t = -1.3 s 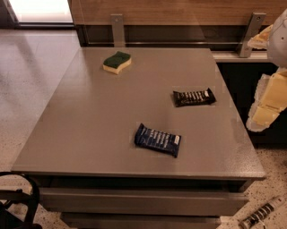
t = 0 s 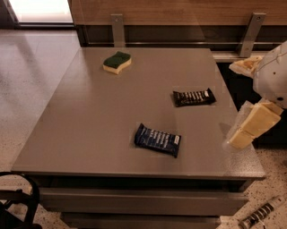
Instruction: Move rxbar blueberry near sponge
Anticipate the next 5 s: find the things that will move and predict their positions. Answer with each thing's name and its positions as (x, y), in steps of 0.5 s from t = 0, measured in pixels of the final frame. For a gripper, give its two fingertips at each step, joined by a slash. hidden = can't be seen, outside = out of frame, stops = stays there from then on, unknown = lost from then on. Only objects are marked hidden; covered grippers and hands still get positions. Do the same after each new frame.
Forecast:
blue rxbar blueberry bar: (158, 140) (158, 140) (158, 140) (158, 140) (158, 140) (158, 140) (158, 140) (158, 140) (158, 140) (160, 137) (164, 134)
white robot gripper with yellow fingers: (227, 146)/(230, 67) (208, 151)/(217, 75) (189, 156)/(203, 83) (174, 161)/(193, 92) (167, 166)/(191, 101) (162, 170)/(187, 110) (158, 170)/(181, 117) (156, 167)/(178, 118) (156, 156)/(170, 123) (159, 145)/(167, 128) (163, 141)/(171, 124)

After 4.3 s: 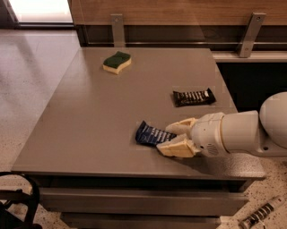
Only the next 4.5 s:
blue rxbar blueberry bar: (158, 138) (162, 135) (173, 116) (185, 93) (186, 75) (176, 63) (162, 56) (151, 57) (147, 60) (145, 64)
white robot gripper with yellow fingers: (157, 146)/(166, 129) (161, 142)/(170, 126) (173, 123)/(182, 109) (185, 97)/(195, 87) (185, 79)/(196, 69) (174, 68)/(185, 59) (160, 62)/(170, 52) (149, 62)/(159, 52) (145, 65)/(154, 55) (143, 68)/(152, 58)

